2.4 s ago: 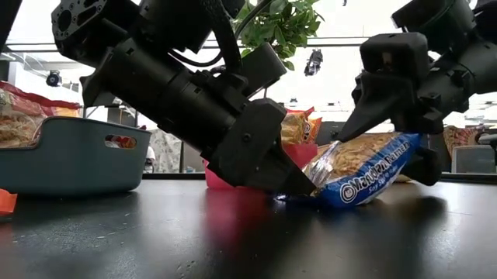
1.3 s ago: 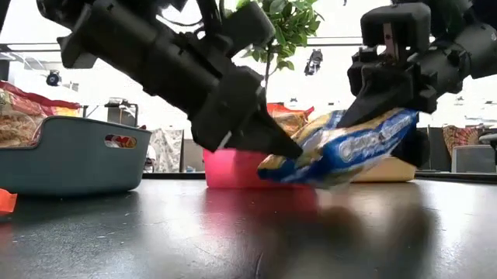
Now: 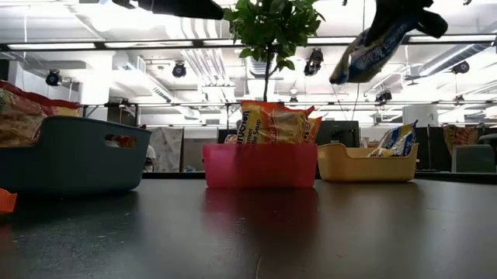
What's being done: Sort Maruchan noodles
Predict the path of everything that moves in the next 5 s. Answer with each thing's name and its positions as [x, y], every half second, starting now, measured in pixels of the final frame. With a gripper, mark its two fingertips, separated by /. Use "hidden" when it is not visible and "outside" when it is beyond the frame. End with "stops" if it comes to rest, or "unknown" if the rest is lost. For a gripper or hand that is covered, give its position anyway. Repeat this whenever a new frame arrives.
blue Maruchan soy sauce ramen packet: [374, 48] [363, 82] [351, 116] [343, 138] [340, 146] stops
blue Maruchan soy sauce ramen packet: hidden hidden hidden hidden hidden hidden hidden hidden hidden [394, 176] [374, 175]
left gripper: [224, 15]/[221, 12] [223, 16]/[221, 14] [223, 17]/[221, 15] [223, 18]/[221, 16] [223, 19]/[221, 16] [223, 18]/[221, 16] [223, 18]/[221, 15] [223, 17]/[221, 14] [224, 16]/[222, 13] [236, 21]/[233, 19] [264, 37]/[261, 34]
right gripper: [365, 45]/[379, 48] [355, 80]/[367, 81] [344, 116]/[356, 115] [336, 133]/[349, 130] [325, 127]/[340, 128] [330, 109]/[342, 118] [373, 90]/[381, 93] [407, 80]/[410, 78] [401, 106]/[405, 104] [394, 124]/[398, 123] [386, 131]/[390, 131]

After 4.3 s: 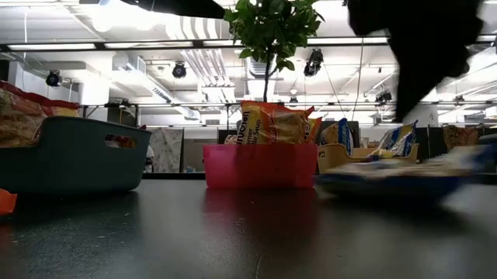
blue Maruchan soy sauce ramen packet: [402, 176] [382, 176] [362, 175] [361, 175] [360, 175] [360, 175] [360, 175] [360, 174] [356, 172] [350, 170] [345, 163]
left gripper: [224, 15]/[222, 12] [253, 31]/[250, 28] [281, 47]/[278, 43] [301, 68]/[298, 65] [314, 86]/[312, 83] [317, 99]/[315, 96] [333, 141]/[331, 137] [337, 162]/[334, 159] [335, 170]/[333, 167] [333, 172]/[331, 168] [325, 153]/[323, 150]
right gripper: [398, 122]/[401, 119] [389, 128]/[393, 128] [381, 135]/[385, 136] [379, 140]/[384, 143] [379, 128]/[384, 132] [382, 90]/[388, 95] [380, 115]/[396, 118] [375, 132]/[404, 147] [351, 143]/[391, 169] [329, 153]/[372, 180] [329, 153]/[364, 173]

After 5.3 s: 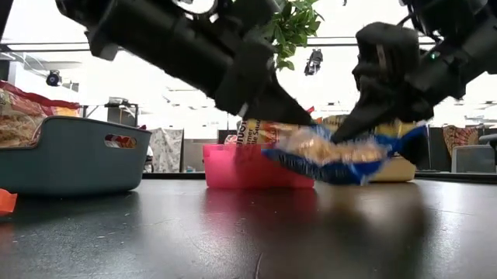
blue Maruchan soy sauce ramen packet: [341, 153] [348, 79] [369, 74] [369, 99] [368, 124] [369, 139] [372, 140] [374, 141] [376, 145] [378, 150] [380, 152]
left gripper: [315, 124]/[312, 122] [286, 32]/[283, 29] outside outside outside [252, 6]/[249, 4] outside outside outside outside outside
right gripper: [332, 140]/[359, 157] [338, 74]/[361, 84] [361, 71]/[377, 74] [359, 98]/[375, 99] [358, 124]/[372, 124] [360, 134]/[373, 134] [368, 120]/[379, 119] [370, 123]/[379, 123] [367, 145]/[372, 145] [375, 151]/[380, 150] [380, 141]/[385, 140]

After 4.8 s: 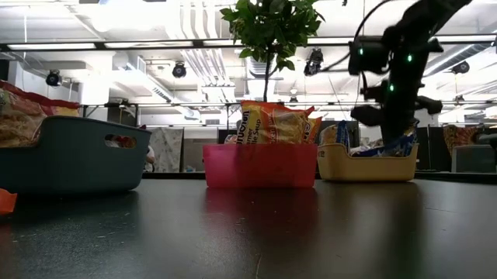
orange Maruchan chicken ramen packet: [5, 201] [5, 201] [5, 201] [5, 201] [5, 201] [5, 201] [5, 201] [5, 201] [8, 199] [27, 184] [61, 178]
right gripper: [387, 150]/[392, 149] [369, 127]/[374, 127] [351, 105]/[355, 106] [344, 48]/[347, 50] [336, 4]/[339, 6] [331, 8]/[333, 10] [331, 7]/[333, 10] [331, 6]/[333, 9] [331, 7]/[333, 9] [330, 8]/[333, 11] [330, 14]/[333, 17]

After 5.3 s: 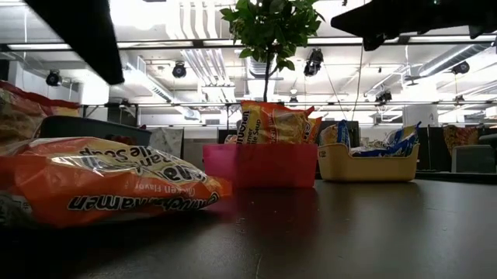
orange Maruchan chicken ramen packet: [95, 183] [95, 183] [95, 183] [95, 183] [95, 183] [114, 182] [195, 178] [224, 176] [253, 178] [270, 180] [270, 180]
left gripper: [122, 82]/[114, 84] [31, 84]/[20, 89] [85, 66]/[75, 71] [109, 79]/[98, 83] [135, 122]/[126, 124] [188, 134]/[184, 134] [222, 129]/[219, 130] [223, 126]/[219, 127] [260, 139]/[256, 140] [261, 130]/[258, 131] [217, 99]/[213, 101]
right gripper: [330, 22]/[333, 25] [337, 5]/[342, 9] [341, 2]/[346, 6] [341, 4]/[346, 8] [341, 5]/[346, 9] [341, 5]/[346, 9] [341, 6]/[345, 10] [339, 9]/[342, 13] [339, 11]/[342, 15] [335, 32]/[340, 35] [331, 79]/[340, 81]

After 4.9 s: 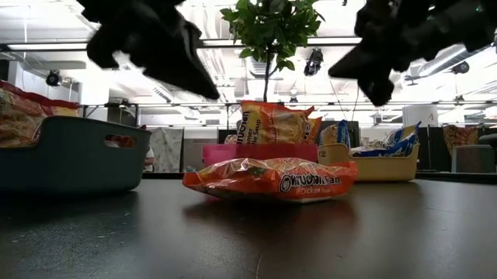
orange Maruchan chicken ramen packet: [270, 180] [270, 180] [270, 180] [270, 180] [270, 180] [271, 178] [272, 177] [272, 177] [268, 177] [265, 173] [261, 168]
left gripper: [218, 96]/[215, 98] [210, 112]/[206, 114] [203, 128]/[199, 131] [208, 149]/[202, 153] [215, 168]/[210, 172] [219, 170]/[214, 174] [222, 171]/[218, 176] [226, 165]/[222, 171] [224, 160]/[218, 165] [220, 183]/[211, 188] [219, 177]/[211, 183]
right gripper: [328, 72]/[335, 75] [340, 107]/[357, 104] [345, 136]/[371, 135] [330, 140]/[355, 173] [320, 155]/[350, 194] [308, 154]/[344, 191] [296, 154]/[337, 188] [286, 153]/[332, 186] [281, 147]/[327, 183] [270, 138]/[316, 175] [263, 139]/[305, 166]

